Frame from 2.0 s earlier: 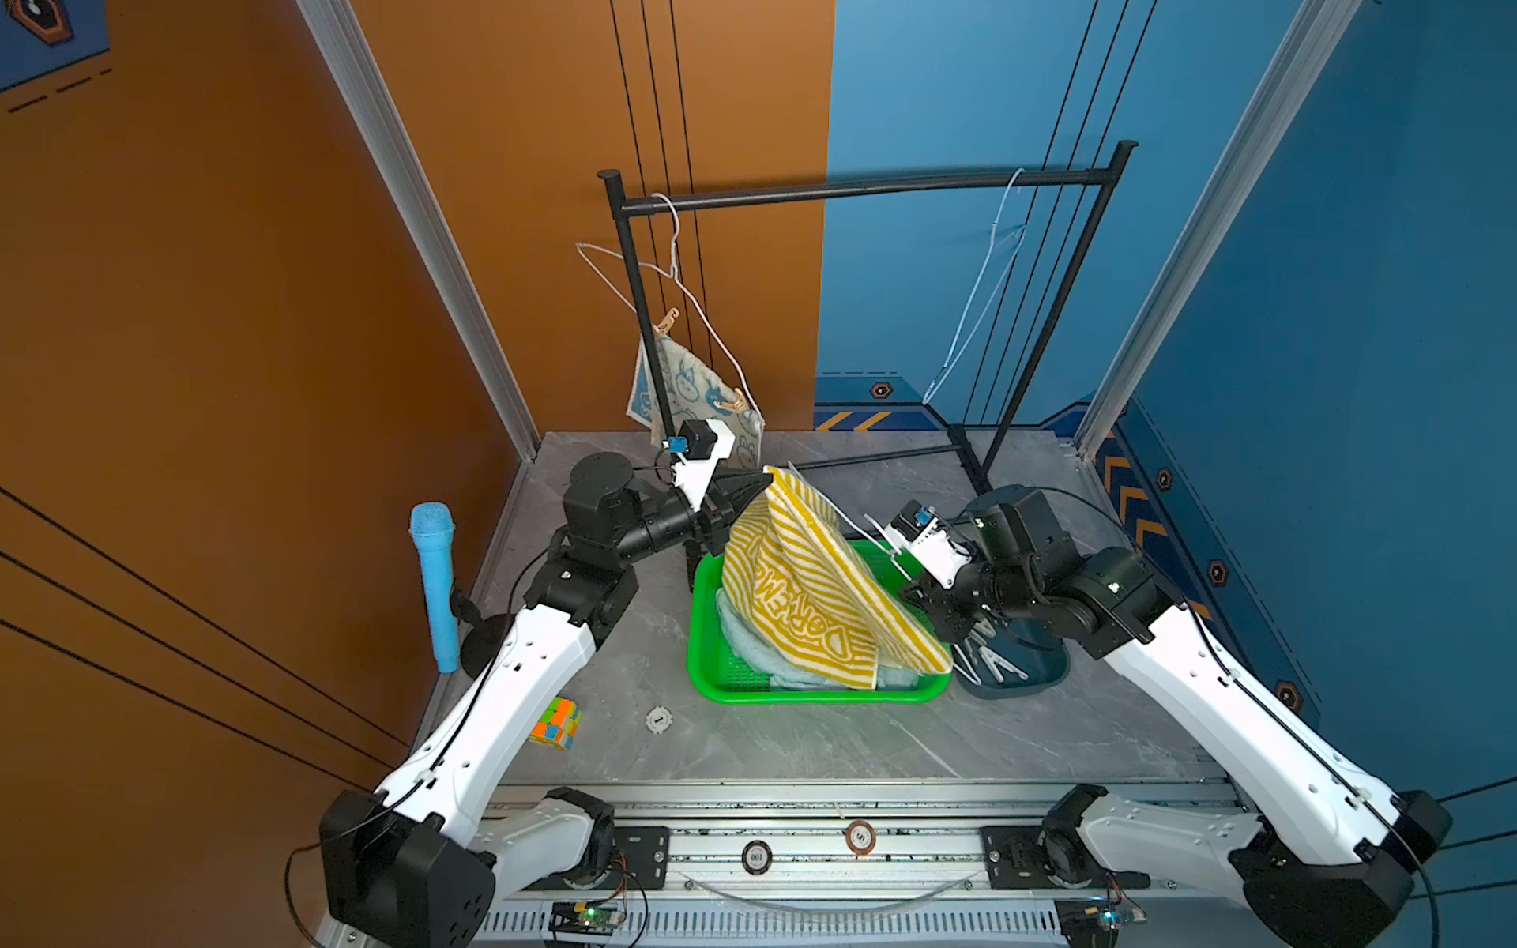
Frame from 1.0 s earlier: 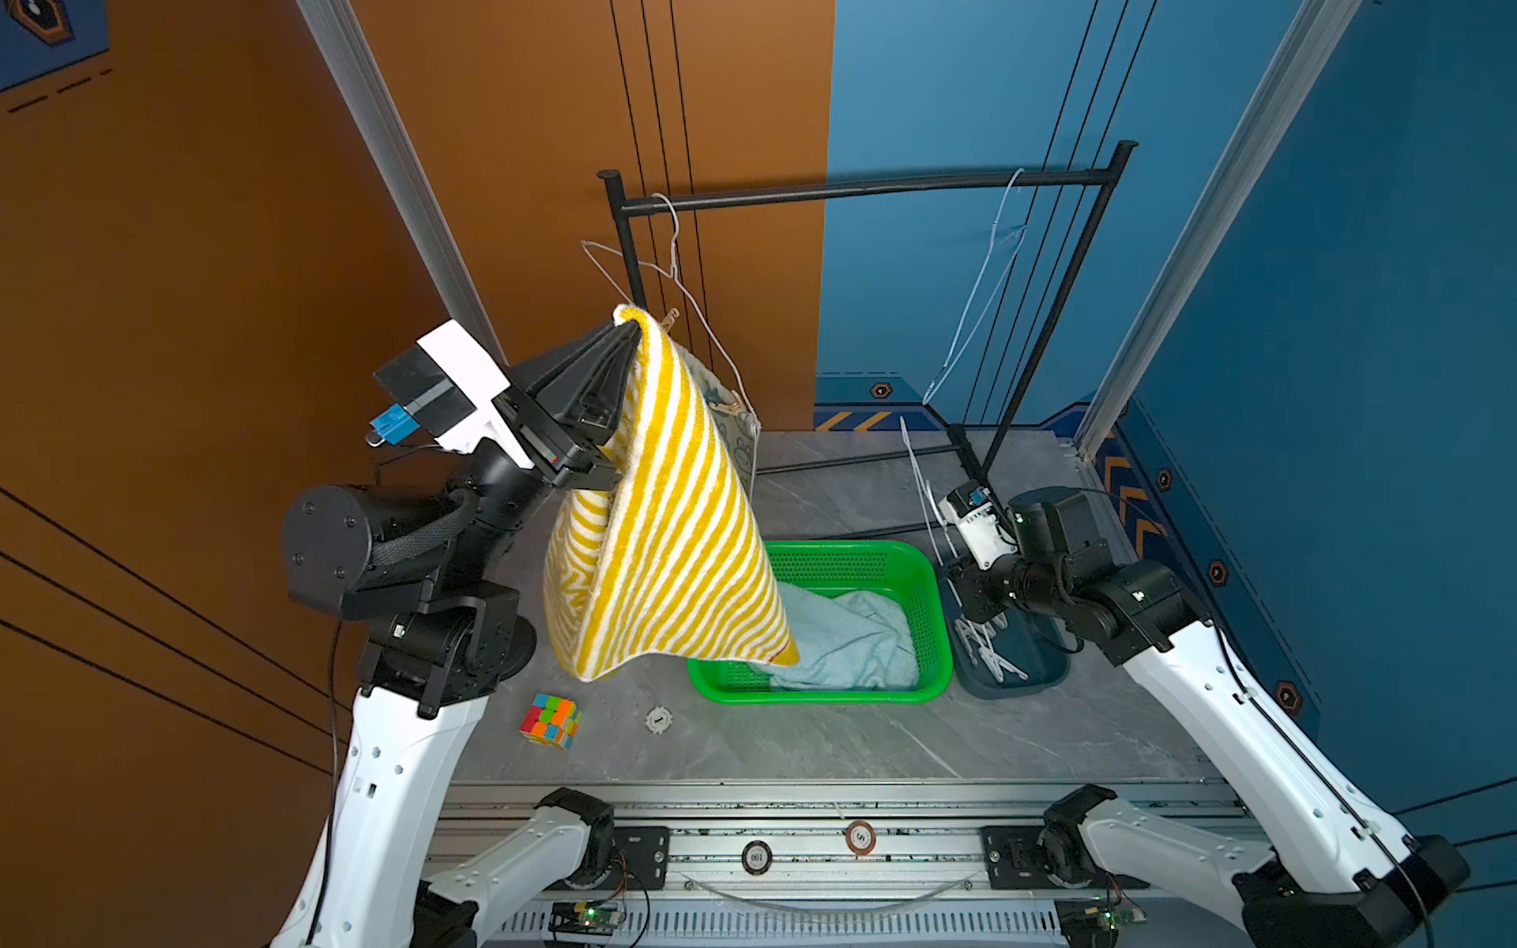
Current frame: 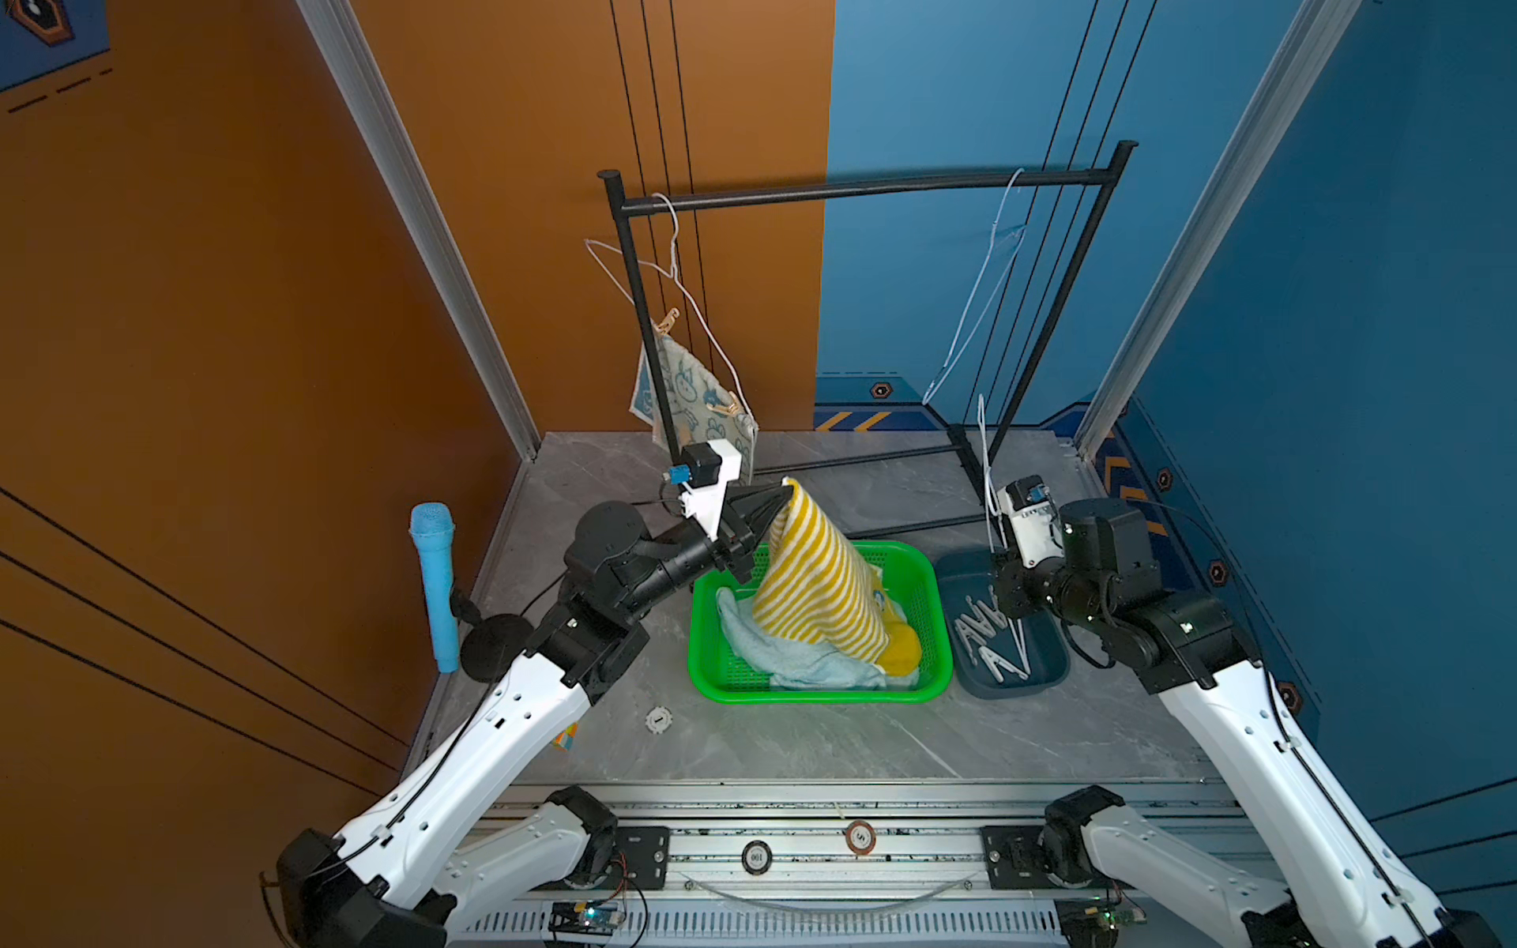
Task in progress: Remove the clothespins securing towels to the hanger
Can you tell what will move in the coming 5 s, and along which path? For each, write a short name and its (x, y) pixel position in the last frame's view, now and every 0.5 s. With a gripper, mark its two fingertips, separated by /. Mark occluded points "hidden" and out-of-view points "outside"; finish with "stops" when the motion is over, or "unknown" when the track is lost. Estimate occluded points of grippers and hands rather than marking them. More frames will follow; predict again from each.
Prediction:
yellow striped towel: (823, 588) (821, 617) (819, 640) stops
white wire hanger: (998, 519) (986, 516) (975, 516) (947, 535) (897, 568) (855, 602) (849, 629) (856, 634) (859, 623) (856, 610) (853, 597)
robot's left gripper: (789, 485)/(790, 486) (790, 557)/(791, 558) (870, 592)/(871, 593) (879, 577)/(896, 600) (760, 503)/(786, 534) (771, 521)/(787, 570) (806, 546)/(805, 582) (801, 564)/(800, 566) (796, 560)/(796, 562) stops
robot's right gripper: (995, 558)/(997, 557) (981, 555)/(983, 555) (973, 554)/(975, 553) (960, 557)/(962, 557) (908, 577)/(909, 576) (866, 625)/(867, 623) (853, 648)/(854, 646) (853, 643)/(854, 641) (887, 634)/(915, 604) (914, 661)/(937, 635) (925, 646)/(927, 645)

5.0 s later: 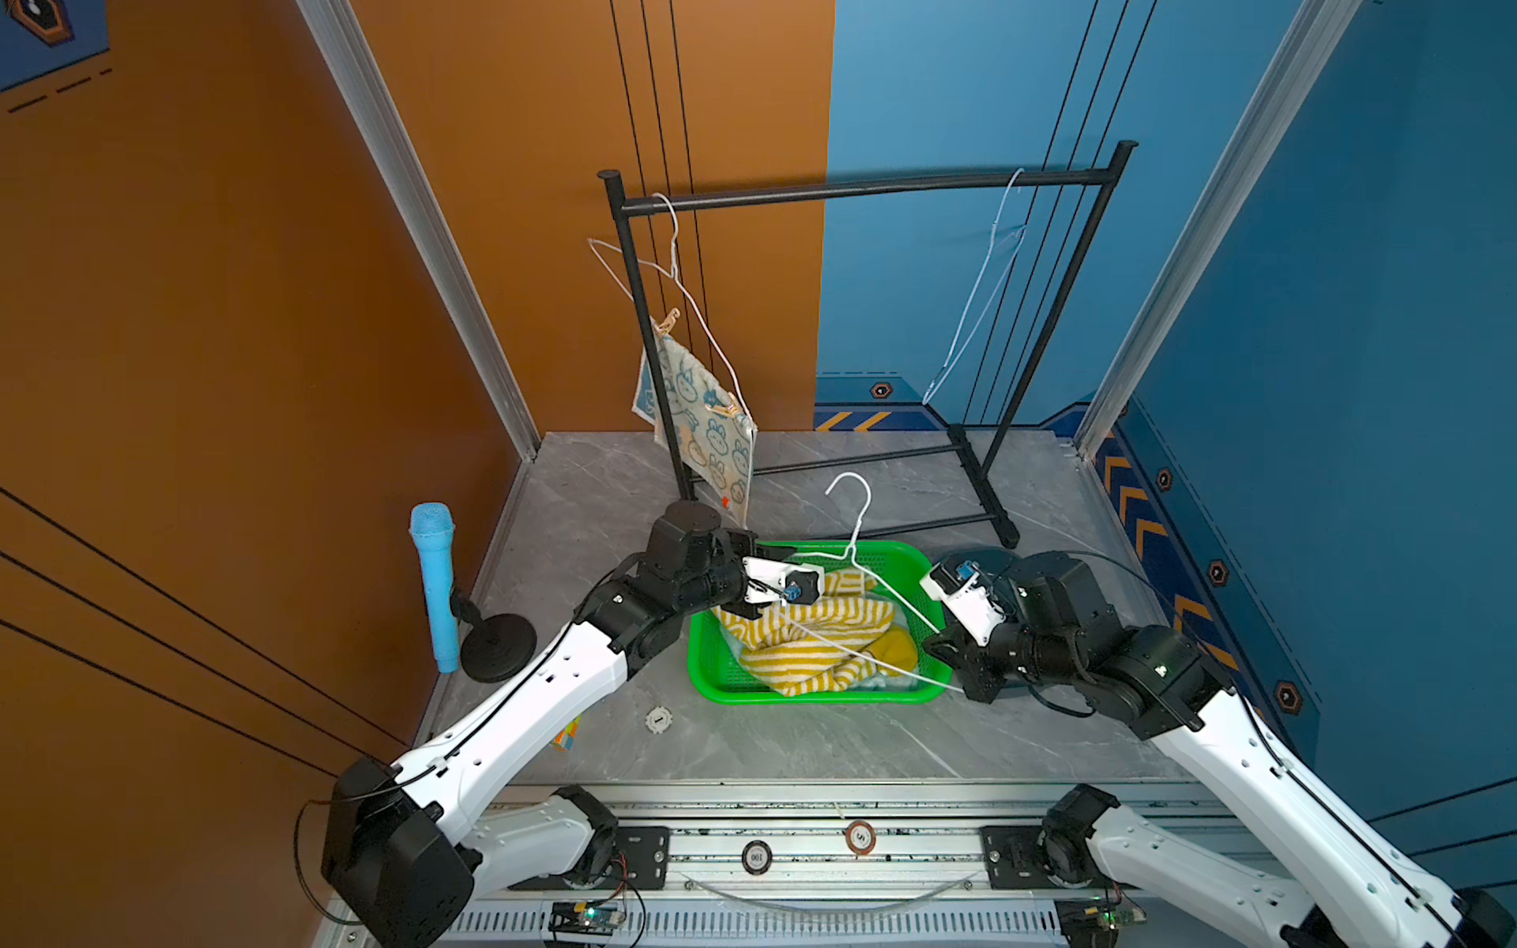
white wire hanger: (853, 597) (897, 564) (896, 469) (851, 343) (826, 285) (830, 300) (832, 311) stops
robot's left gripper: (793, 549)/(793, 562) (755, 492)/(771, 533) (718, 532)/(741, 573) (701, 530)/(731, 571) (694, 526)/(727, 567) (693, 525)/(728, 569) (693, 523)/(733, 573) stops
robot's right gripper: (925, 646)/(927, 645) (969, 627)/(971, 626) (950, 537)/(952, 536) (901, 414)/(902, 414) (869, 346)/(870, 346) (853, 363)/(858, 362) (843, 364)/(886, 354) (846, 351)/(917, 324) (746, 401)/(807, 367) (725, 385)/(771, 367) (740, 383)/(763, 377)

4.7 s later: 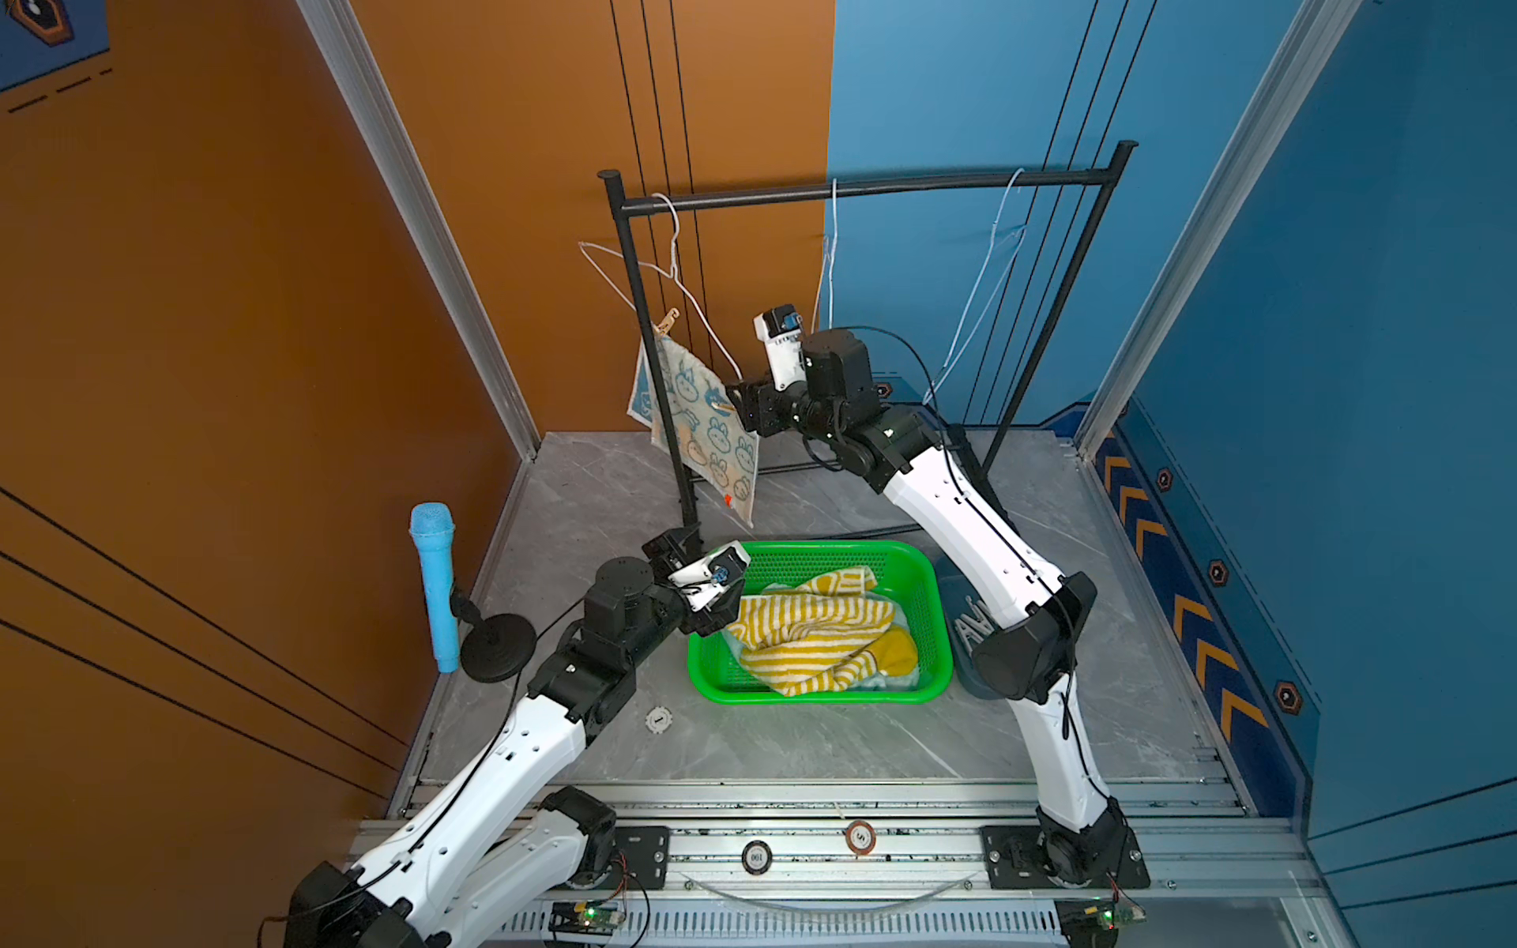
white wire hanger: (671, 308) (666, 305) (661, 292) (671, 276) (692, 261) (734, 291) (777, 298) (779, 287) (827, 312) (856, 394) (842, 463)
bunny print towel: (699, 419) (699, 418) (692, 412) (709, 407) (732, 403) (766, 431) (808, 448) (808, 441) (851, 462) (898, 527) (901, 583)
wooden clothespin: (666, 322) (664, 322) (664, 318) (671, 309) (686, 298) (715, 323) (758, 331) (757, 322) (799, 345) (822, 427) (804, 501)
wooden clothespin: (737, 401) (741, 397) (737, 393) (746, 375) (762, 356) (793, 379) (846, 392) (851, 386) (904, 413) (951, 485) (954, 543)
robot's left gripper: (699, 526)/(739, 579) (699, 527)/(740, 580) (701, 528)/(741, 582) (701, 528)/(741, 582) (701, 528)/(741, 582) (698, 527)/(739, 580) (678, 517)/(724, 566) (668, 510)/(718, 557) (663, 508)/(715, 555) (676, 453)/(724, 519) (737, 446)/(754, 505)
robot's right gripper: (730, 386)/(767, 374) (742, 380)/(757, 375) (743, 378)/(747, 377) (743, 373)/(746, 372) (773, 328)/(776, 327) (799, 353)/(802, 352) (866, 374)/(869, 373) (840, 349)/(843, 348) (913, 373)/(917, 371) (967, 455)/(970, 454) (953, 527)/(955, 524)

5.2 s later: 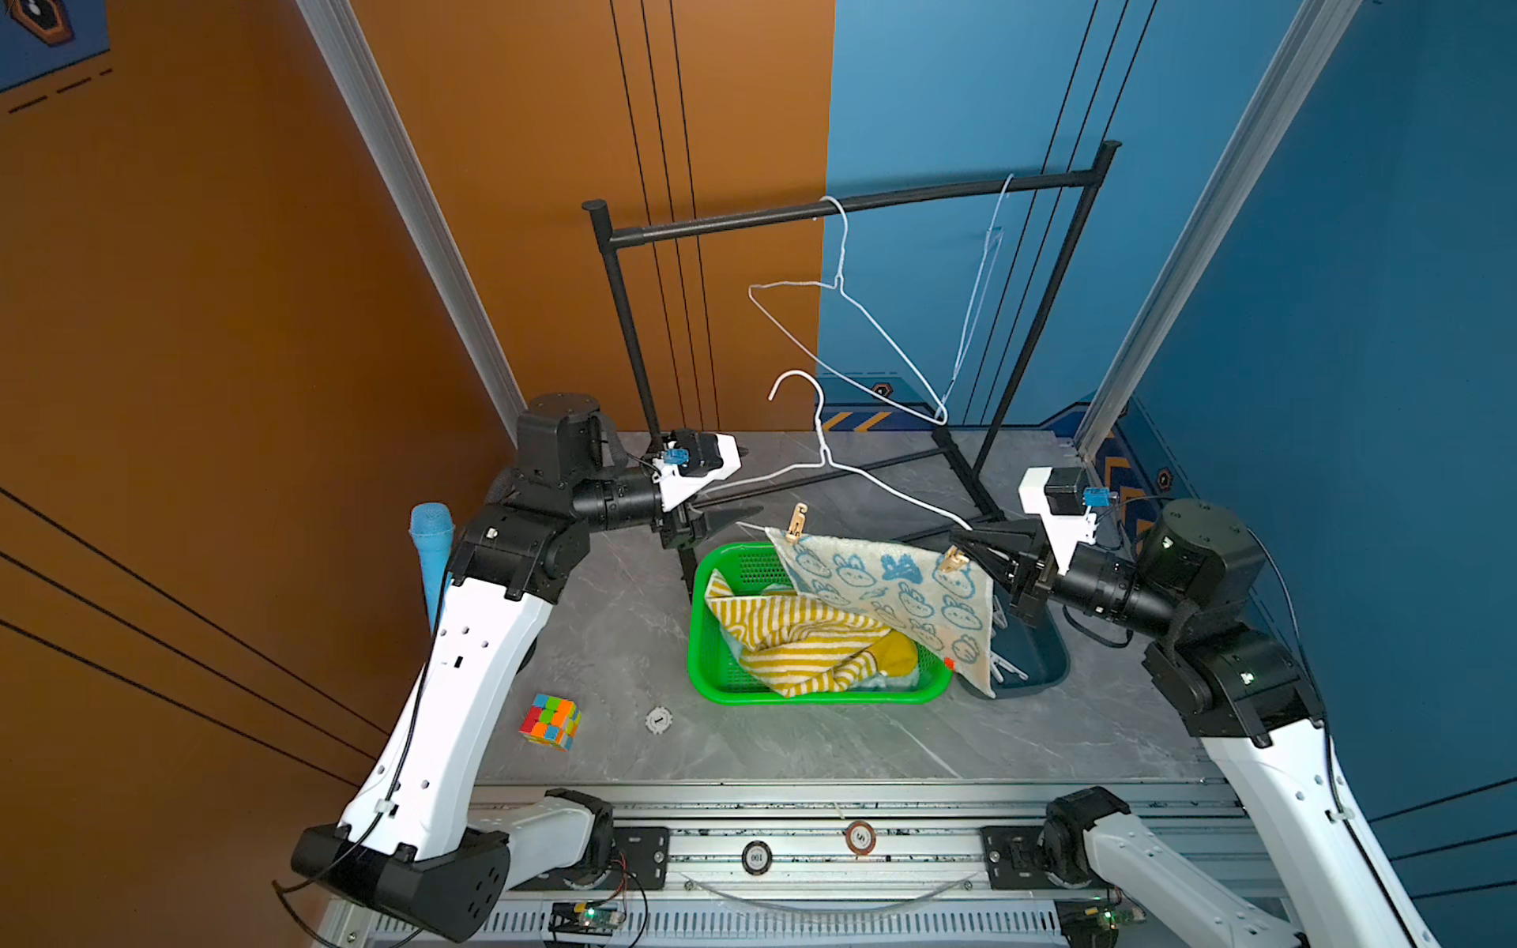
white wire hanger: (837, 481) (825, 497) (827, 504) (834, 509) (834, 508) (834, 503) (832, 507) (832, 498) (832, 502) stops
bunny print towel: (896, 600) (884, 608) (875, 608) (866, 607) stops
wooden clothespin: (953, 559) (941, 571) (931, 561) (921, 545) (911, 535) (916, 527) (910, 524) (913, 517) (910, 521) (909, 527) (908, 533)
robot's left gripper: (745, 453)/(758, 506) (760, 479)/(766, 510) (767, 498)/(767, 500) (772, 507)/(772, 510) stops
robot's right gripper: (953, 533)/(954, 529) (940, 545)/(942, 542) (932, 544)/(939, 530) (965, 536)/(1008, 491) (923, 610)/(974, 545) (889, 584)/(946, 532) (875, 561)/(935, 518) (872, 550)/(933, 514) (858, 553)/(914, 514) (858, 565)/(905, 507) (875, 606)/(899, 534)

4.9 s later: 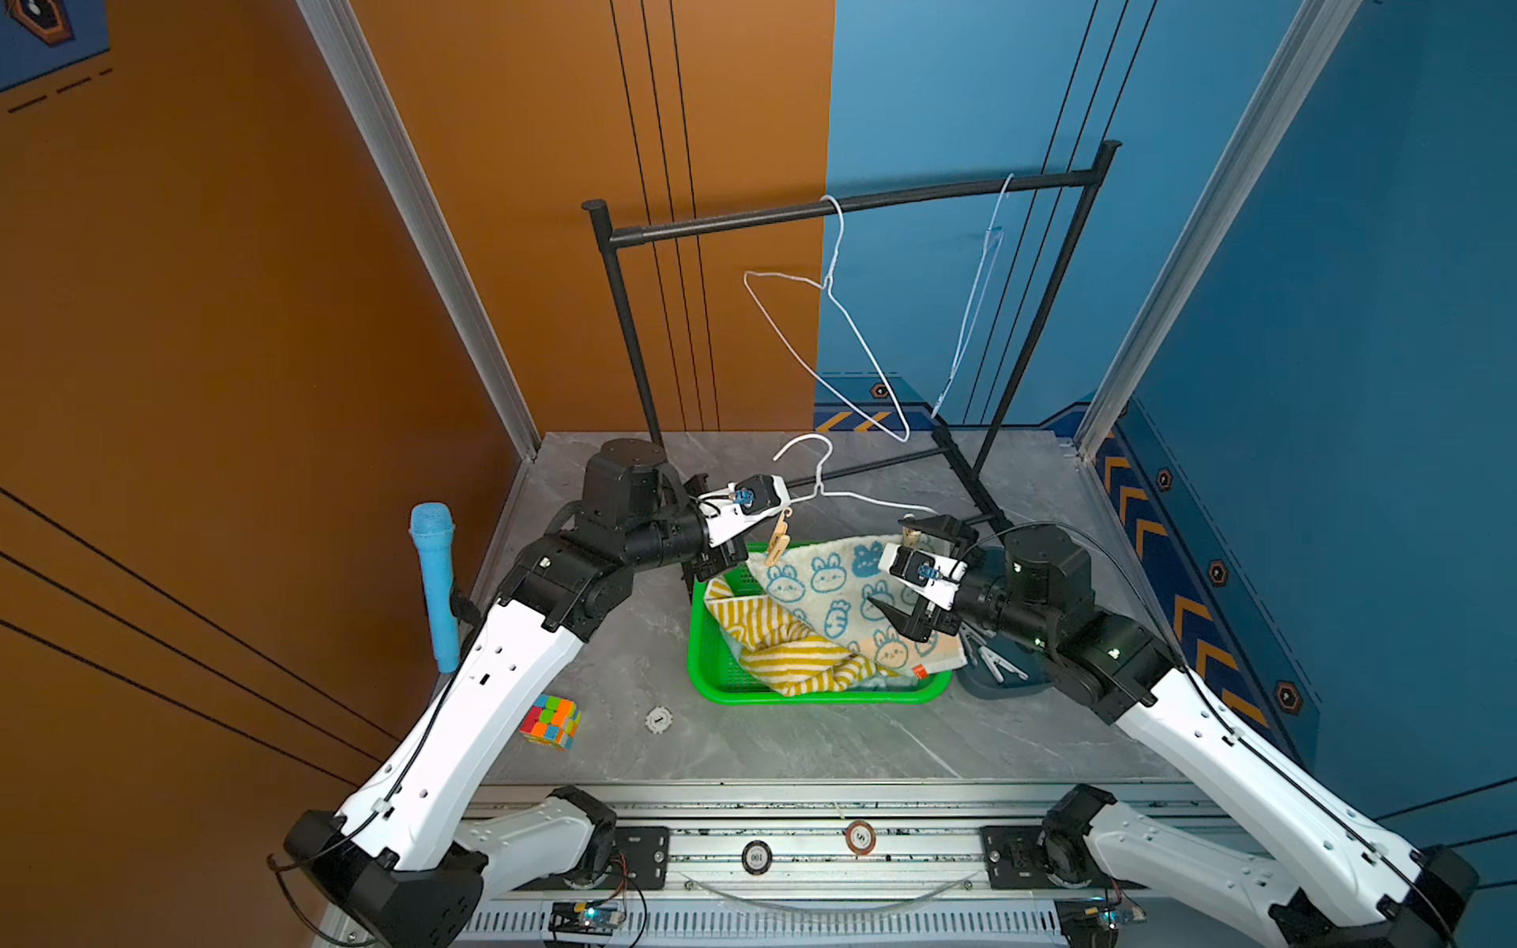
white wire hanger: (830, 510) (832, 517) (834, 525) (834, 528) (834, 529) (834, 531) (834, 531) (834, 533) (821, 523) (804, 510) (793, 499)
wooden clothespin: (908, 531) (911, 544) (914, 557) (916, 561) (917, 562) (917, 564) (917, 566) (921, 570) (945, 571) (975, 579) (1001, 620)
robot's left gripper: (771, 512)/(771, 514) (764, 508)/(765, 510) (773, 526)/(774, 529) (779, 531)/(780, 533) (779, 531)/(780, 533) (779, 531)/(780, 533) (779, 532)/(779, 534) (778, 534)/(779, 536) (768, 532)/(768, 534) (742, 519)/(743, 521) (733, 512)/(734, 514)
robot's right gripper: (871, 596)/(900, 525) (886, 633)/(902, 558) (898, 639)/(910, 560) (907, 618)/(912, 543) (922, 600)/(924, 545) (922, 602)/(923, 550) (919, 591)/(920, 560) (917, 586)/(917, 571) (944, 581)/(946, 566) (1014, 588)/(1021, 576) (999, 621)/(1013, 607)

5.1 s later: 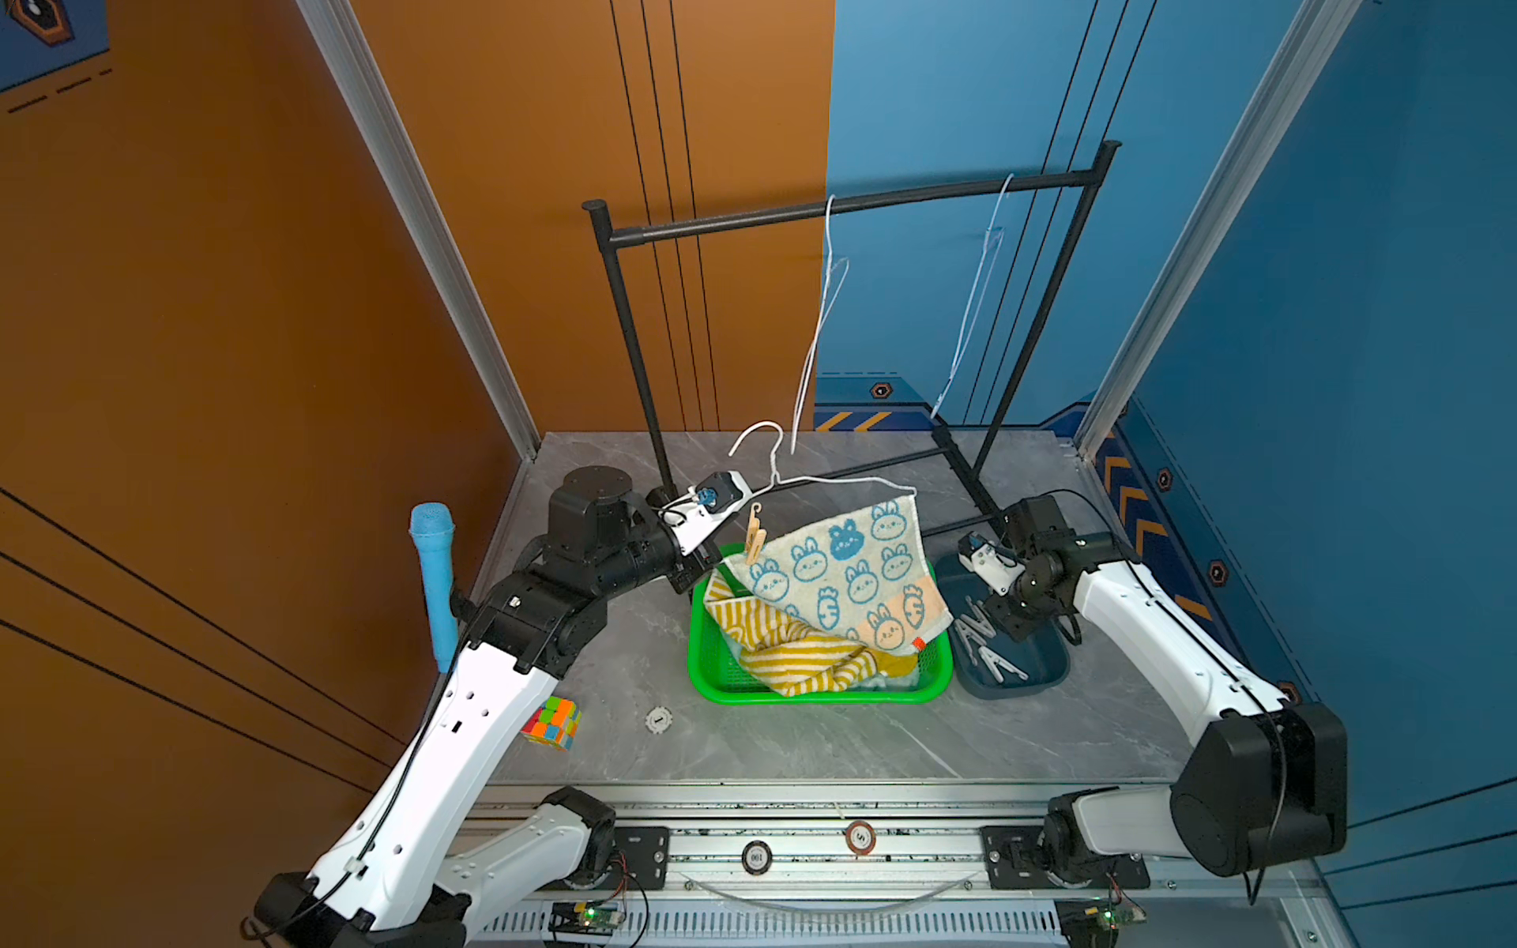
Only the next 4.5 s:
white wire hanger: (792, 498) (796, 505) (818, 512) (837, 538) (839, 547) (839, 552) (835, 558) (834, 573) (842, 579) (853, 576)
bunny print towel: (846, 576) (849, 583) (863, 595) (868, 616) (870, 621) (870, 623) (866, 617) (864, 613) (871, 596) (884, 576)
wooden clothespin: (754, 536) (756, 538) (775, 536) (796, 564) (799, 571) (796, 576) (794, 566) (797, 566) (804, 545) (811, 512)
wooden clothespin: (1005, 626) (1014, 649) (1014, 656) (1014, 656) (1014, 656) (1014, 656) (1014, 656) hidden hidden hidden
robot's left gripper: (733, 512)/(734, 514) (737, 514)/(738, 516) (757, 515)/(758, 517) (784, 533)/(784, 535) (788, 541)/(788, 543) (789, 544)/(789, 546) (781, 528)/(785, 554) (728, 487)/(742, 524) (740, 484)/(753, 526) (770, 491)/(778, 537)
robot's right gripper: (998, 624)/(1016, 609) (990, 598)/(1026, 574) (948, 561)/(994, 513) (864, 566)/(890, 494) (832, 561)/(841, 513) (826, 545)/(827, 534) (828, 554)/(829, 550) (834, 577)/(835, 574) (840, 585)/(840, 582) (838, 593)/(838, 591)

